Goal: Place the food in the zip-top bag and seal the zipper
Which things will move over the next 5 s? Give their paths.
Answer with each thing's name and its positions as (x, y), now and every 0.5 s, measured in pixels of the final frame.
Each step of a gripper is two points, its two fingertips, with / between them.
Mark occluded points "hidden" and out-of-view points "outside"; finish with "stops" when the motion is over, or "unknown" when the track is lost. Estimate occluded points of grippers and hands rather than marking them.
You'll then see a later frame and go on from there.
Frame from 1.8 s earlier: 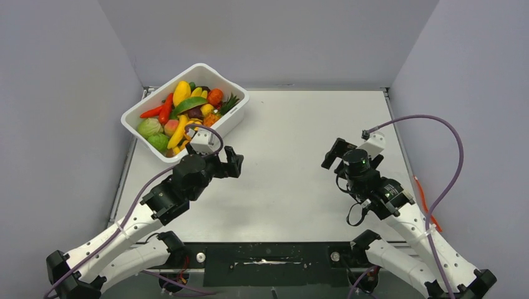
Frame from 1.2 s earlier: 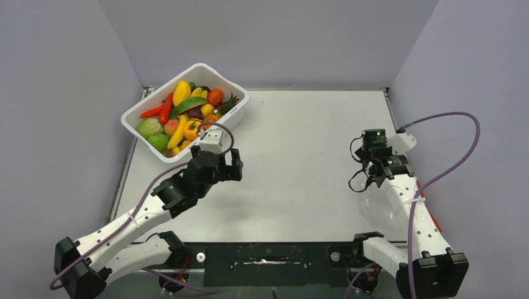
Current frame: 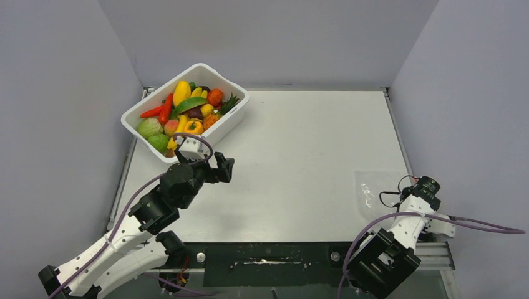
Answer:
clear zip-top bag with red zipper: (394, 202) (388, 190) (376, 169) (305, 152) (280, 169) (266, 192) (263, 192) (266, 176) (267, 167) (263, 161) (256, 162)
robot's left gripper: (206, 155)/(233, 159) (206, 155)/(232, 159) (206, 155)/(232, 161) (208, 157)/(234, 163) (227, 158)/(247, 175) (238, 153)/(252, 180) (247, 172)/(248, 174) (244, 161)/(245, 163) (241, 156)/(243, 157) stops
robot's right gripper: (403, 217)/(399, 233) (395, 218)/(395, 220) (370, 182)/(371, 184) (320, 153)/(322, 154) (291, 163)/(293, 162) (285, 184)/(285, 182) (287, 187)/(288, 181) (295, 160)/(310, 149) (305, 143)/(323, 139) (258, 166)/(269, 162) (241, 179)/(251, 174)

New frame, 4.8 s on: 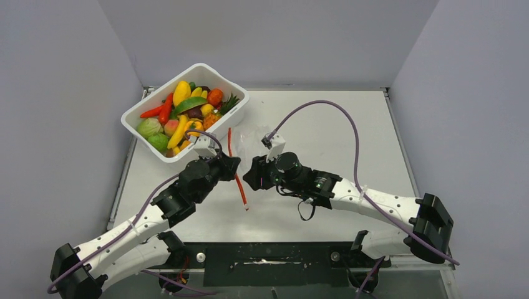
clear zip-top bag with red zipper: (257, 162) (253, 163) (253, 163) (252, 164) (251, 165) (265, 162) (268, 164) (268, 165) (268, 166) (264, 165) (261, 157)
robot's left gripper: (238, 158)/(240, 158) (237, 158)/(238, 158) (236, 159)/(238, 159) (236, 160)/(237, 160) (234, 162)/(235, 161) (223, 155)/(236, 153) (239, 161)/(251, 162) (240, 163)/(252, 165) (244, 166)/(254, 167) (244, 163)/(246, 163) (238, 148)/(240, 148)
robot's right gripper: (244, 177)/(254, 172) (236, 181)/(248, 176) (236, 182)/(246, 177) (242, 180)/(247, 178) (242, 183)/(245, 182) (253, 170)/(255, 169) (253, 170)/(255, 169) (253, 171)/(255, 170) (253, 173)/(255, 173) (253, 177)/(255, 177) (266, 167)/(272, 167)

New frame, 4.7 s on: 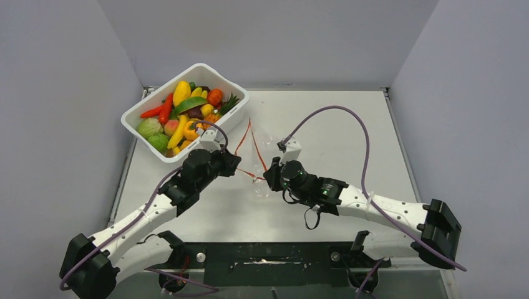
clear zip-top bag with red zipper: (261, 160) (261, 155) (260, 150) (260, 150) (259, 146) (262, 138) (285, 143) (310, 149) (308, 159) (295, 164) (294, 162)
robot's left gripper: (238, 157)/(240, 157) (240, 149)/(242, 149) (241, 149)/(243, 149) (242, 150)/(244, 150) (241, 148)/(243, 149) (231, 135)/(233, 135) (242, 142)/(252, 145) (239, 141)/(253, 145) (200, 126)/(214, 125) (194, 118)/(209, 118) (190, 99)/(205, 104)
robot's right gripper: (265, 174)/(267, 173) (257, 161)/(267, 161) (248, 149)/(260, 150) (243, 142)/(253, 143) (252, 143)/(258, 143) (286, 127)/(288, 127) (289, 138)/(291, 138) (317, 144)/(319, 144) (300, 150)/(301, 150) (282, 155)/(283, 155) (280, 154)/(281, 154)

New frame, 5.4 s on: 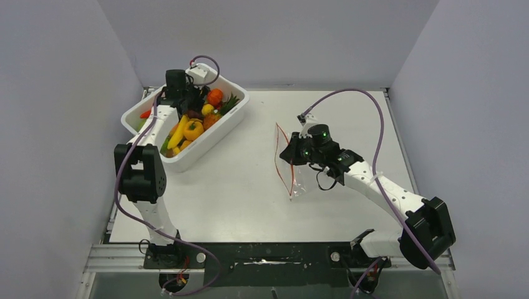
clear zip-top bag with red zipper: (295, 164) (295, 161) (294, 159) (294, 159) (294, 159) (294, 158) (295, 157) (293, 157) (283, 154) (275, 152) (270, 151)
watermelon slice: hidden hidden hidden hidden hidden hidden (199, 101) (203, 104) (220, 122) (231, 134) (237, 138)
robot's left gripper: (186, 96)/(200, 103) (185, 95)/(200, 104) (187, 94)/(200, 103) (188, 97)/(201, 107) (189, 96)/(201, 106) (193, 96)/(201, 103) (196, 90)/(207, 94) (191, 92)/(203, 92) (209, 120)/(216, 120) (228, 128)/(230, 130) (233, 130)/(236, 132)
robot's right gripper: (281, 155)/(283, 155) (281, 153)/(283, 153) (280, 151)/(282, 151) (280, 150)/(282, 150) (280, 150)/(282, 150) (280, 149)/(282, 149) (282, 147)/(283, 147) (279, 147)/(281, 147) (269, 146)/(270, 146) (256, 143)/(257, 143) (254, 142)/(256, 143)

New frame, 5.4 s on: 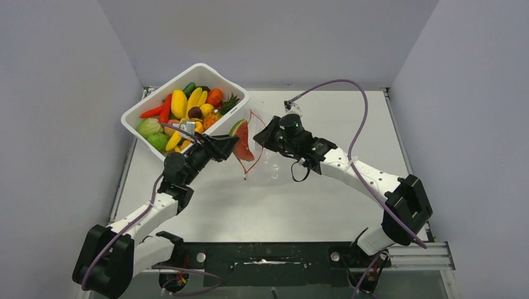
clear zip-top bag with red zipper: (266, 150) (264, 150) (262, 151) (269, 153) (275, 155) (276, 156) (282, 157) stops
watermelon slice: (241, 141) (243, 142) (245, 144) (261, 156) (277, 169) (283, 170) (289, 170) (288, 170) (296, 171) (293, 169) (292, 169)
robot's left gripper: (231, 135)/(238, 136) (231, 136)/(239, 137) (235, 139)/(244, 139) (235, 139)/(247, 141) (246, 145)/(255, 148) (250, 148)/(251, 148) (248, 143)/(249, 143) (251, 145)/(258, 146) (213, 122)/(226, 121) (176, 118)/(191, 115) (155, 110)/(172, 108)
robot's right gripper: (255, 138)/(256, 139) (251, 137)/(252, 138) (249, 136)/(251, 136) (259, 139)/(261, 139) (263, 143)/(264, 143) (271, 147)/(273, 147) (291, 138)/(293, 138) (291, 151)/(293, 151) (287, 146)/(289, 147) (285, 147)/(287, 147) (281, 149)/(283, 149)

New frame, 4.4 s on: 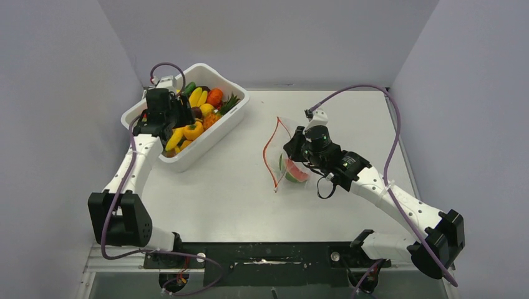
clear zip-top bag with red zipper: (287, 156) (286, 156) (285, 156) (284, 156) (284, 156) (284, 156) (281, 155) (274, 153) stops
watermelon slice: (293, 169) (292, 169) (291, 169) (290, 169) (289, 169) (288, 168) (283, 168) (273, 167) (265, 166) (270, 165) (279, 165)
red chili pepper: hidden hidden hidden hidden hidden hidden (196, 104) (221, 119) (250, 131) (260, 137) (262, 143)
robot's left gripper: (179, 117)/(193, 115) (157, 109)/(174, 107) (152, 115)/(168, 114) (156, 116)/(169, 116) (162, 116)/(170, 116) (174, 104)/(182, 104) (190, 116)/(198, 116) (215, 131)/(220, 131) (249, 143)/(252, 144) (257, 148)/(261, 149) (255, 153)/(261, 154)
robot's right gripper: (285, 147)/(287, 147) (281, 149)/(283, 149) (281, 147)/(282, 147) (282, 147)/(284, 147) (283, 146)/(284, 146) (283, 147)/(285, 147) (280, 147)/(282, 148) (275, 142)/(276, 143) (271, 138)/(272, 139) stops

